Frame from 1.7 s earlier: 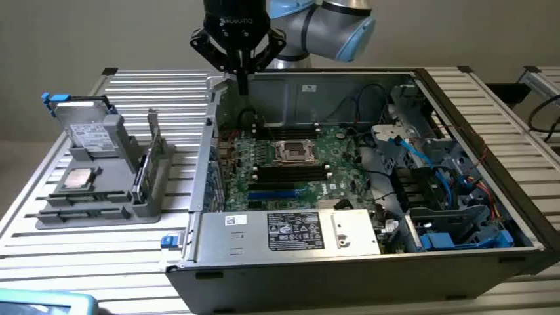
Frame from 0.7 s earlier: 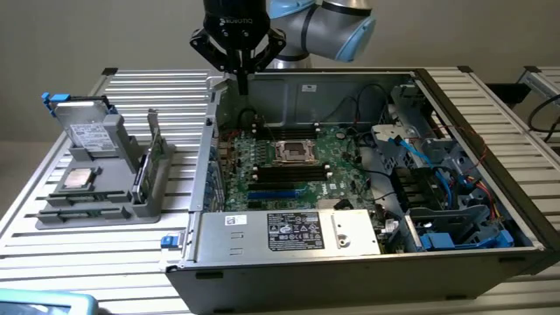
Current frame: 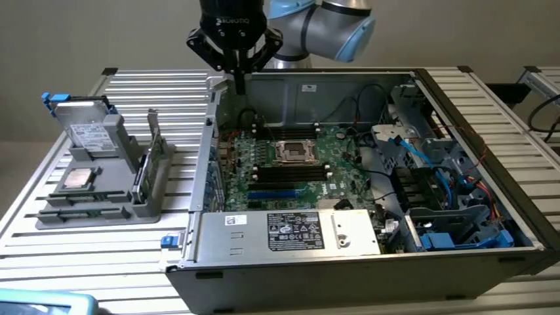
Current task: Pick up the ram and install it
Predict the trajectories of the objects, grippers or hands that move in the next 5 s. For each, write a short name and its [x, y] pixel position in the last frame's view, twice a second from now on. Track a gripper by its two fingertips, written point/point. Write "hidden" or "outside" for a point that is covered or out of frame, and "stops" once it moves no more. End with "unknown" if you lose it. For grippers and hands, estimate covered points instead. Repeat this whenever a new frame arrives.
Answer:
gripper: [240, 90]/[240, 90] [226, 91]/[225, 91] [211, 92]/[210, 92] [196, 92]/[195, 92] [181, 94]/[180, 94] [166, 96]/[166, 96] [152, 101]/[152, 101] [141, 108]/[141, 108] [131, 114]/[130, 114] [119, 121]/[118, 121] [111, 128]/[111, 128]

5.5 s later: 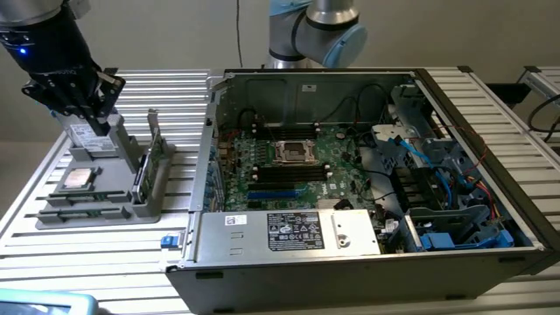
gripper: [103, 133]/[103, 133] [90, 138]/[90, 138] [78, 143]/[77, 143] [66, 148]/[65, 148] [63, 149]/[63, 149] stops

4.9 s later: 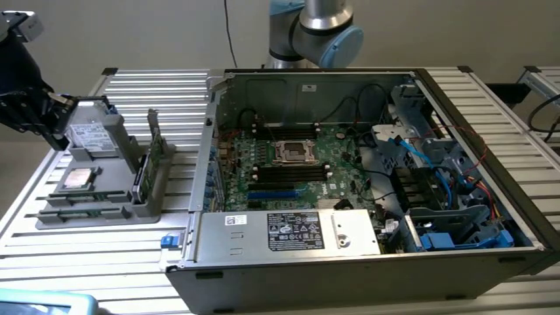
gripper: [61, 149]/[61, 149] [61, 149]/[61, 149] [63, 149]/[58, 149] [67, 149]/[53, 149] [67, 149]/[53, 150] [66, 149]/[52, 151] [66, 149]/[51, 151] stops

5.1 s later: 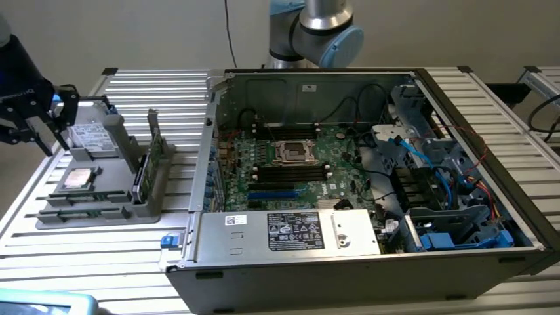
gripper: [64, 149]/[49, 155] [63, 150]/[49, 156] [62, 150]/[48, 157] [62, 150]/[48, 158] [61, 151]/[48, 159] [59, 152]/[46, 160] [58, 154]/[46, 162] [58, 155]/[47, 164] [58, 157]/[48, 166] [58, 159]/[50, 168] [59, 161]/[52, 170]

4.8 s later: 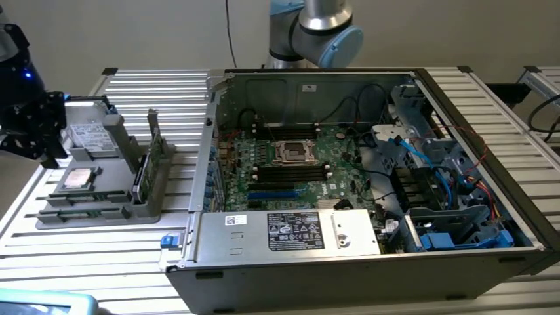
gripper: [59, 160]/[51, 169] [60, 162]/[53, 171] [60, 166]/[54, 175] [61, 171]/[55, 181] [61, 178]/[56, 188] [58, 190]/[53, 201] [58, 197]/[52, 208] [60, 198]/[55, 208] [64, 198]/[59, 208] [67, 200]/[62, 210] [70, 202]/[65, 212]

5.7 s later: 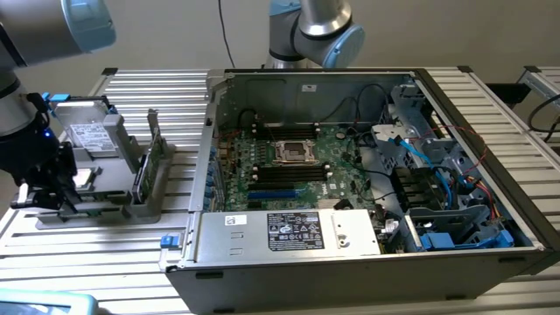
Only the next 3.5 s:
gripper: [74, 206]/[70, 216] [77, 207]/[73, 217] [79, 207]/[75, 217] [82, 206]/[78, 216] [84, 208]/[81, 219] [86, 211]/[83, 221] stops

